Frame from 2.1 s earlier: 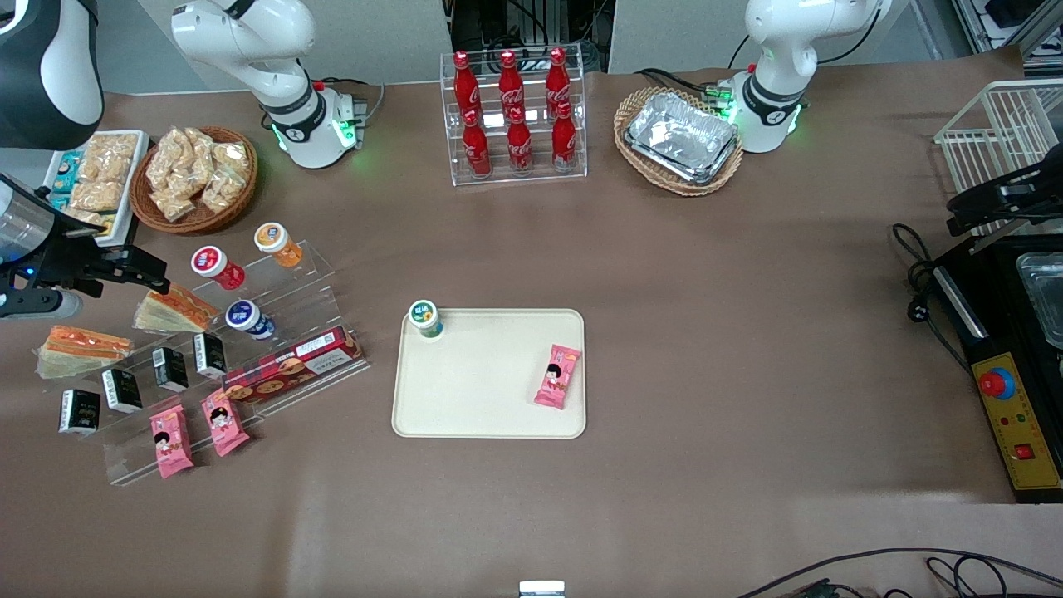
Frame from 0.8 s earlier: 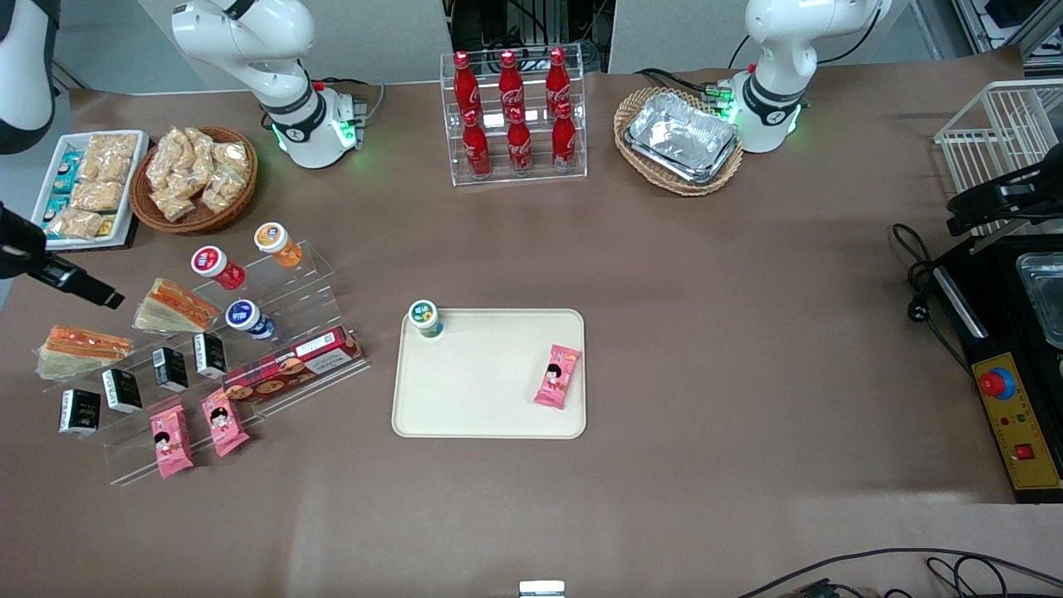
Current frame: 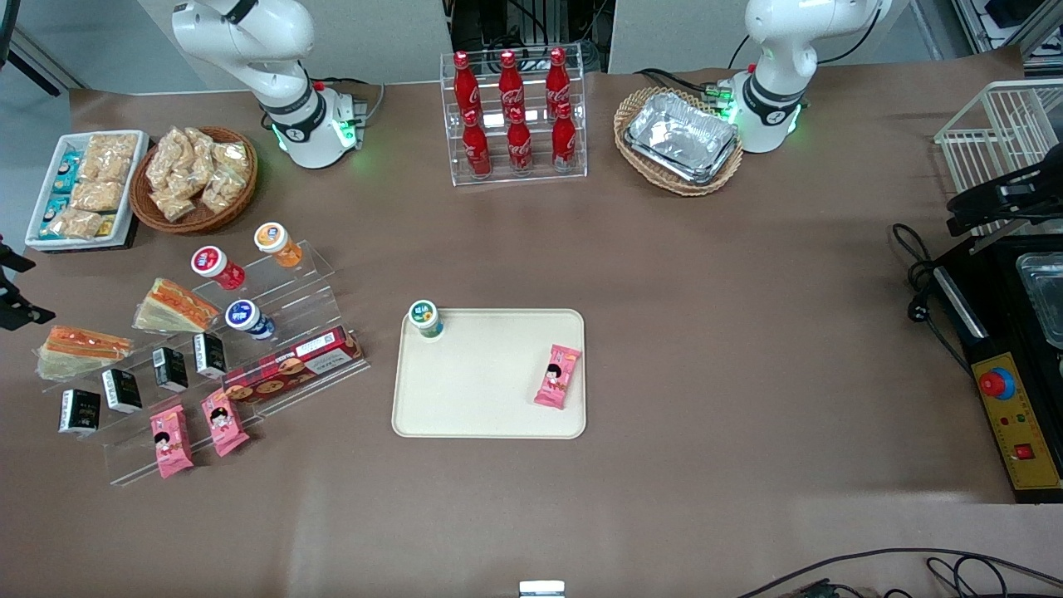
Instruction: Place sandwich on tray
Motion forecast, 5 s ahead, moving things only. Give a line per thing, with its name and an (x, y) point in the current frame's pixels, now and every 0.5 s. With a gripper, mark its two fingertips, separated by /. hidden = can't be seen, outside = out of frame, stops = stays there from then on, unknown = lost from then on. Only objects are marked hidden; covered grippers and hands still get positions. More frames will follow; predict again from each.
wrapped triangular sandwich: (81, 350) (81, 350) (81, 350) (81, 350) (81, 350) (81, 350) (83, 350) (78, 347) (55, 336) (106, 324) (229, 327)
gripper: (34, 271)/(52, 318) (21, 283)/(17, 337) (29, 305)/(19, 357) (43, 319)/(27, 370) (57, 318)/(40, 366) (66, 324)/(48, 372) (81, 334)/(68, 370) (75, 348)/(69, 366) (42, 336)/(40, 347) (102, 331)/(100, 343) (220, 328)/(218, 341)

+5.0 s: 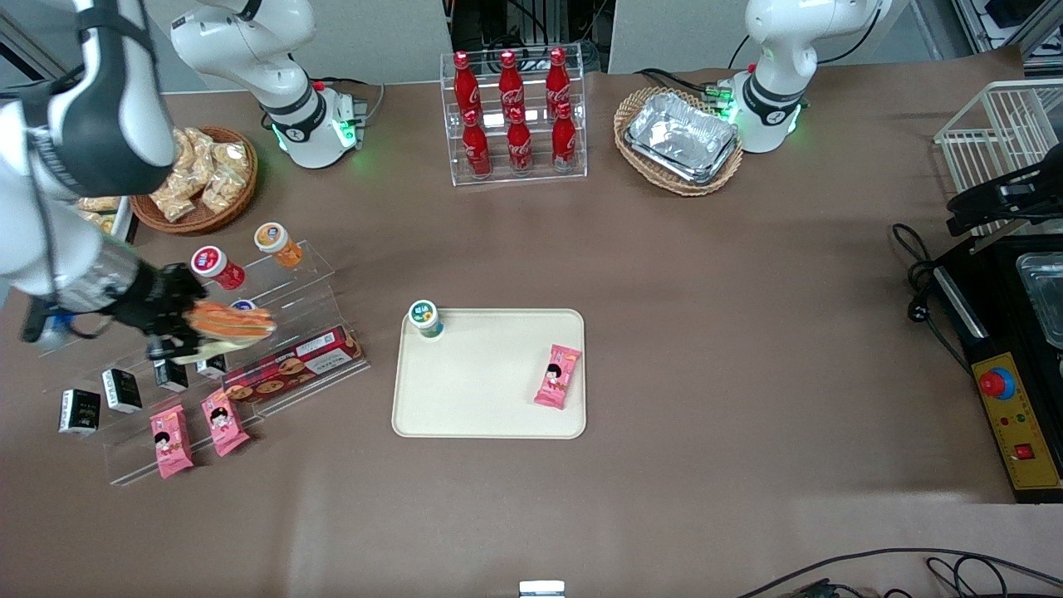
wrapped triangular sandwich: (226, 327) (317, 330) (402, 340) (459, 368) (481, 389) (481, 398) (480, 406) (477, 410) stops
gripper: (216, 329)/(214, 342) (304, 320)/(302, 332) (393, 339)/(390, 350) (455, 371)/(452, 381) (482, 390)/(479, 399) (484, 400)/(483, 409) (481, 406)/(480, 417) (474, 408)/(469, 432) (478, 401)/(469, 443) (447, 356)/(450, 405) (329, 328)/(361, 369)

